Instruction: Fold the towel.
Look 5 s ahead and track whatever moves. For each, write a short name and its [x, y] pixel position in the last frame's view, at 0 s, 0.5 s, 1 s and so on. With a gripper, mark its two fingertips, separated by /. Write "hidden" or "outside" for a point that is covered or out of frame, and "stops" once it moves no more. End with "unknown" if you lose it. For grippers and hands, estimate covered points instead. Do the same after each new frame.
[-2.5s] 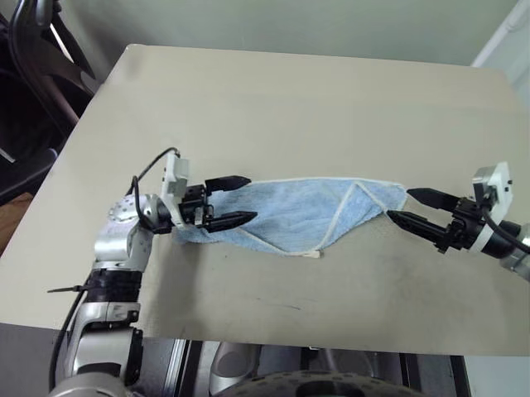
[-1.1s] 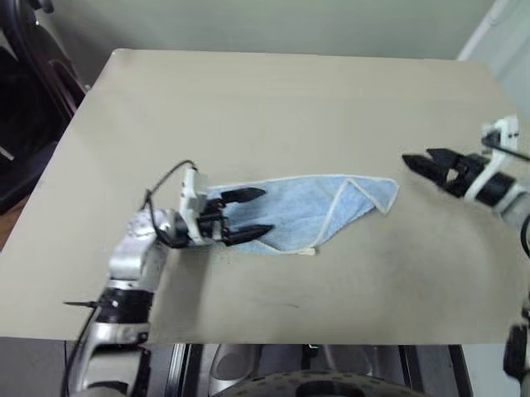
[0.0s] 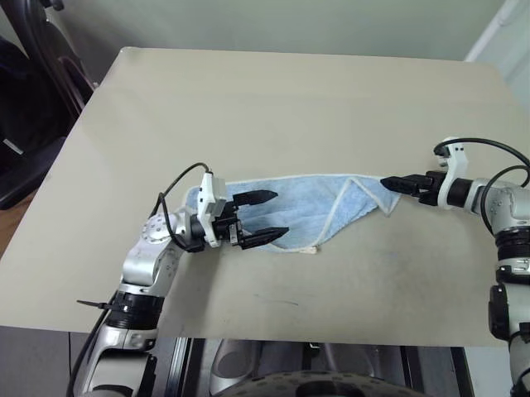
light blue towel: [288, 212] [288, 210] [295, 206] [312, 197] [330, 188] [340, 183] [345, 181] [346, 181] [345, 182] [350, 188] [353, 194]
left gripper: [278, 194]/[289, 229] [275, 195]/[286, 230] [266, 193]/[277, 226] [229, 176]/[244, 202] [192, 159]/[211, 178] [208, 168]/[223, 187] [223, 175]/[235, 195] [229, 181]/[239, 200] [223, 182]/[234, 201] [235, 187]/[241, 202] [244, 201]/[247, 205]
right gripper: [388, 182]/[380, 181] [386, 186]/[380, 184] [390, 178]/[387, 176] [415, 144]/[410, 145] [440, 110]/[433, 113] [449, 98]/[443, 101] [453, 91]/[447, 95] [453, 89]/[447, 93] [452, 87]/[446, 91] [450, 86]/[444, 90] [449, 90]/[443, 94]

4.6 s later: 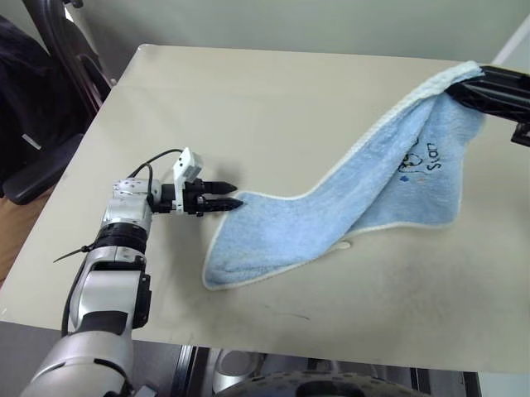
light blue towel: [351, 189] [353, 193] [352, 177] [341, 114] [326, 122] [315, 178] [309, 209] [310, 212] stops
left gripper: [238, 189]/[243, 203] [244, 199]/[247, 203] [235, 169]/[237, 172] [194, 58]/[197, 62] [181, 71]/[183, 74] [173, 150]/[175, 153] [168, 186]/[171, 189] [178, 177]/[180, 181] [196, 158]/[199, 162] [199, 156]/[204, 163] [190, 144]/[208, 168]
right gripper: [450, 86]/[444, 90] [449, 91]/[443, 95] [456, 88]/[451, 92] [475, 62]/[472, 65] [457, 105]/[454, 108] [437, 198]/[434, 201] [430, 246]/[425, 249] [432, 234]/[428, 237] [423, 216]/[419, 218] [415, 215]/[408, 221] [420, 192]/[402, 212]

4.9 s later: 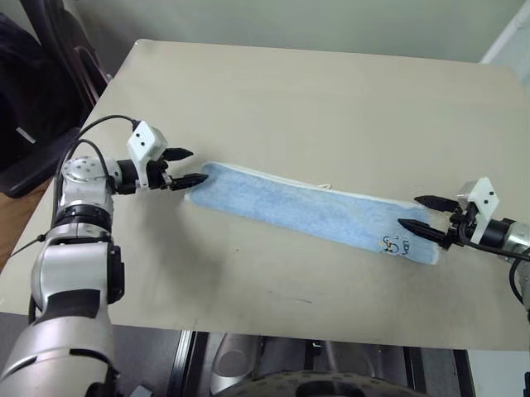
light blue towel: [313, 213] [313, 213] [313, 213] [313, 213] [313, 213] [317, 211] [316, 212] [318, 211] [342, 213] [330, 211] [306, 207]
left gripper: [194, 154]/[209, 176] [177, 106]/[204, 133] [265, 151]/[275, 182] [279, 165]/[291, 195] [286, 170]/[298, 200] [287, 169]/[299, 199] [288, 170]/[301, 200] [286, 172]/[299, 202] stops
right gripper: [414, 198]/[397, 220] [445, 167]/[422, 181] [396, 227]/[397, 237] [394, 238]/[393, 252] [397, 239]/[397, 259] [430, 222]/[430, 252] [426, 225]/[423, 254] [425, 234]/[426, 250] [450, 237]/[455, 246] [398, 211]/[401, 215] [335, 221]/[337, 223]

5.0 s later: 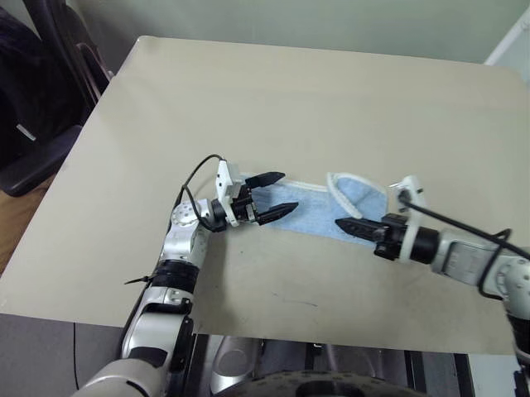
light blue towel: [306, 207] [296, 208] [294, 208] [294, 208] [294, 208] [294, 208] [294, 208] [294, 208] [294, 208] [297, 206] [301, 206]
left gripper: [286, 175]/[299, 203] [285, 171]/[299, 200] [302, 159]/[310, 179] [319, 184]/[320, 193] [329, 224]/[329, 228] [330, 219]/[330, 222] [258, 152]/[262, 164] [206, 196]/[207, 198] [218, 198]/[212, 217] [228, 184]/[219, 208] [234, 183]/[230, 195]
right gripper: [335, 221]/[337, 223] [317, 220]/[320, 223] [351, 180]/[343, 185] [362, 172]/[355, 175] [347, 193]/[345, 195] [342, 197]/[341, 199] [343, 185]/[341, 189] [330, 187]/[329, 189] [339, 176]/[337, 179] [343, 179]/[341, 181] [348, 178]/[347, 180]

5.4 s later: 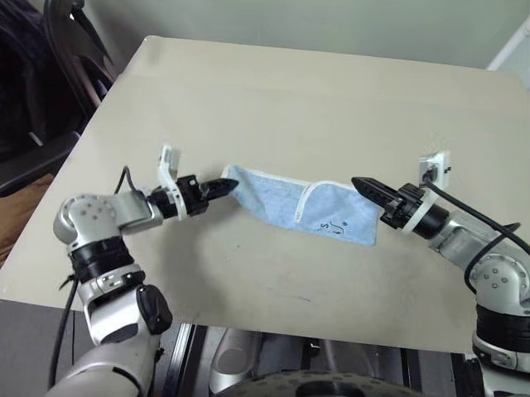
light blue towel: [304, 206] [321, 207] [332, 210] [344, 213] [345, 211] [344, 210] [339, 209] [344, 209] [344, 210] stops
left gripper: [238, 181]/[238, 184] [285, 187]/[285, 190] [327, 209]/[327, 211] [369, 230]/[369, 232] [382, 227]/[381, 230] [380, 216]/[381, 222] [356, 172]/[366, 191] [344, 156]/[351, 176] [329, 186]/[328, 189] [325, 207]/[325, 211] [312, 197]/[314, 210]
right gripper: [353, 177]/[351, 179] [371, 179]/[370, 182] [389, 184]/[388, 186] [407, 189]/[406, 191] [409, 184]/[407, 187] [407, 181]/[404, 183] [395, 175]/[392, 177] [380, 179]/[377, 181] [361, 185]/[360, 188] [349, 211]/[347, 213] [350, 203]/[349, 206]

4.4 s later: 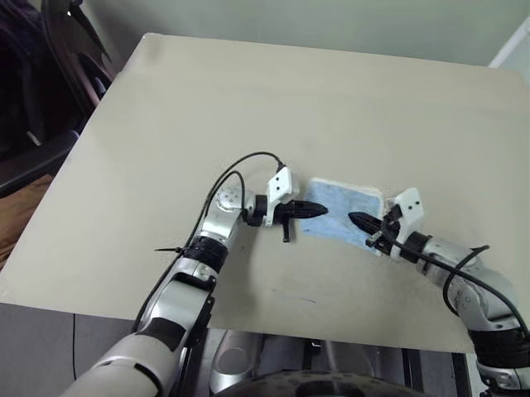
light blue towel: [344, 213] [340, 211] [340, 211] [337, 210] [332, 209] [328, 212] [353, 182] [453, 154] [496, 179] [504, 203] [500, 204]
left gripper: [328, 209]/[327, 212] [315, 200]/[316, 210] [299, 183]/[306, 209] [290, 178]/[300, 210] [286, 181]/[297, 213] [288, 182]/[300, 215] [293, 178]/[305, 211] [302, 173]/[314, 205] stops
right gripper: [349, 213]/[348, 215] [346, 203]/[344, 206] [365, 201]/[367, 206] [364, 203]/[368, 208] [350, 208]/[355, 212] [345, 216]/[349, 218] [365, 181]/[369, 184] [462, 148]/[465, 155] [502, 187]/[503, 194] [507, 215]/[506, 224] [501, 216]/[501, 226]

